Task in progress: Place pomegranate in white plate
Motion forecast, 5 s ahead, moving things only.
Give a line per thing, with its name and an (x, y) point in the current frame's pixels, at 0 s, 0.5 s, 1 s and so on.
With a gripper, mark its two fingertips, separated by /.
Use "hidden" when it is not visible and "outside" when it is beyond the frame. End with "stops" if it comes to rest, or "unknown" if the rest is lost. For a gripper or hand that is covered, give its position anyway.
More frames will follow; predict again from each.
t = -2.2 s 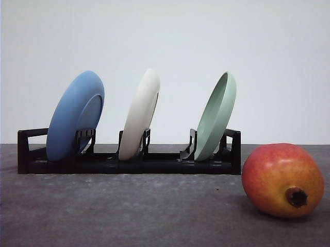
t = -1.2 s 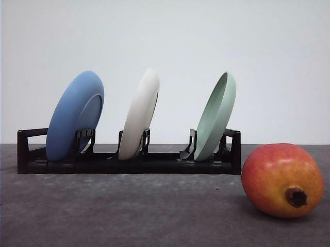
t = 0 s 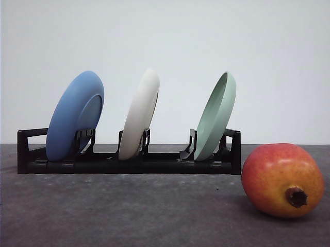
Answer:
white plate: (140, 114) (140, 114) (140, 114) (140, 114) (140, 114) (141, 114) (142, 100) (139, 54) (123, 9) (104, 28) (111, 108)
left gripper: outside outside outside (121, 44)/(153, 28) (141, 81)/(169, 72) (151, 85)/(166, 81) (158, 69)/(163, 68) (159, 41)/(163, 40) outside outside (163, 87)/(169, 92)

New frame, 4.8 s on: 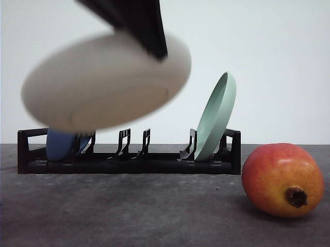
white plate: (106, 81) (119, 154) (122, 195) (123, 200) stops
red-orange pomegranate: (283, 181) (283, 181) (283, 181) (283, 181) (283, 181) (283, 181) (283, 181) (283, 181) (283, 181) (279, 170) (223, 106)
left gripper: (158, 55)/(164, 59) (172, 144)/(177, 151) (180, 200)/(185, 207) (200, 183)/(205, 195) outside outside outside outside outside outside outside
right gripper: outside outside outside outside outside (293, 69)/(329, 87) (247, 127)/(310, 144) (241, 170)/(319, 176) (242, 182)/(324, 186) (243, 172)/(317, 172) (194, 105)/(253, 112)

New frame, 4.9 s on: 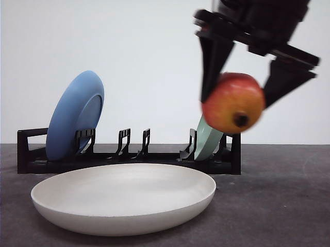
red-orange pomegranate: (233, 103) (164, 129) (136, 170) (126, 169) (133, 169) (134, 169) (133, 169) (132, 169) stops
right gripper: (204, 102)/(263, 108) (135, 126)/(192, 136) (105, 173)/(170, 178) (103, 155)/(172, 165) (133, 73)/(194, 88) (201, 0)/(265, 7) outside outside outside outside outside

